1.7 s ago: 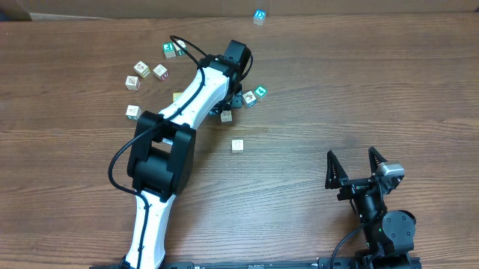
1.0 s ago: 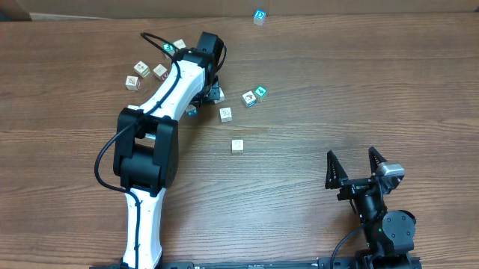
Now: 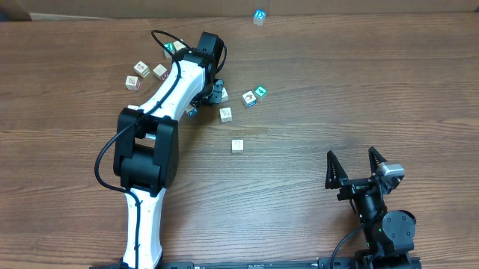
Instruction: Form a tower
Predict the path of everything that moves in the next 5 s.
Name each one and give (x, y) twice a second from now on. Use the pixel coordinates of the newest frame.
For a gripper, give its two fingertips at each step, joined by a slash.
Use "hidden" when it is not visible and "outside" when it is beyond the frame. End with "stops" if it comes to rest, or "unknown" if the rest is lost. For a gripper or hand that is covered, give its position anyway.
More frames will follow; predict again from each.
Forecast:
robot's left gripper: (202, 100)/(207, 101) (208, 100)/(217, 101) (211, 102)/(220, 103) (214, 94)/(231, 99) (223, 90)/(236, 94) (221, 91)/(234, 94) stops

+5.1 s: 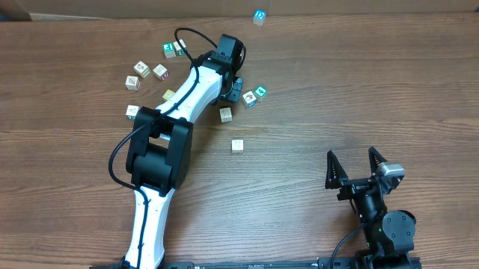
wooden block with red side: hidden hidden (221, 96) (210, 102) (220, 110) (230, 119) (240, 127) (242, 130) (239, 138) stops
robot's left gripper: (220, 90)/(231, 93) (222, 91)/(228, 92) (217, 93)/(222, 94) (204, 98)/(210, 98) (225, 114)/(231, 113) (235, 121)/(242, 120) (236, 125)/(242, 124) (238, 129)/(244, 128) (235, 137)/(240, 136) stops

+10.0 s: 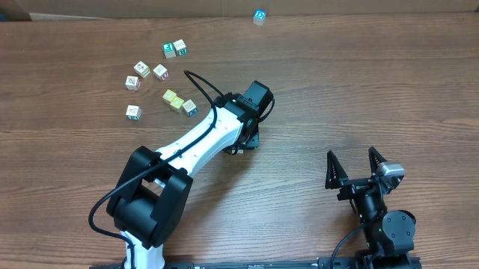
robot's left gripper: (230, 143)/(243, 142) (231, 143)/(244, 143) (226, 144)/(248, 143) (222, 135)/(248, 135) (223, 86)/(246, 86) (222, 97)/(239, 96) (219, 108)/(236, 106) (216, 108)/(236, 106) (211, 100)/(232, 97) (214, 113)/(232, 109) (216, 116)/(229, 114)

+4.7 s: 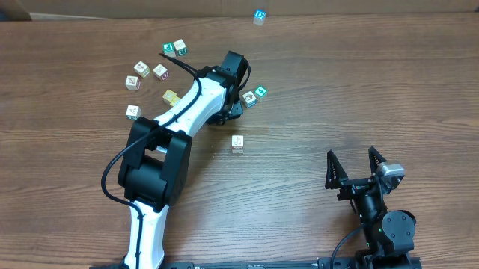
robot's left gripper: (215, 118)/(229, 114) (217, 115)/(229, 113) (219, 114)/(227, 114) (217, 114)/(229, 113) (217, 115)/(227, 115) (215, 109)/(225, 110) (217, 100)/(226, 100) (215, 119)/(223, 119) (213, 116)/(227, 116) (214, 119)/(224, 120) (215, 115)/(226, 116)

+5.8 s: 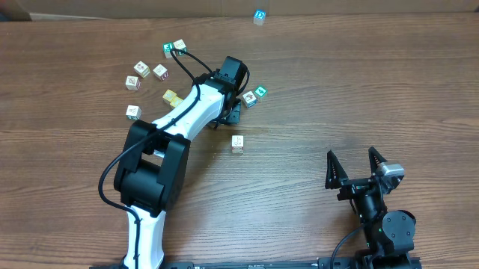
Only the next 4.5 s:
robot's left gripper: (218, 116)/(223, 117) (213, 104)/(219, 103) (220, 113)/(227, 112) (231, 123)/(238, 123) (231, 124)/(238, 123) (235, 133)/(241, 133) (231, 135)/(238, 135) stops

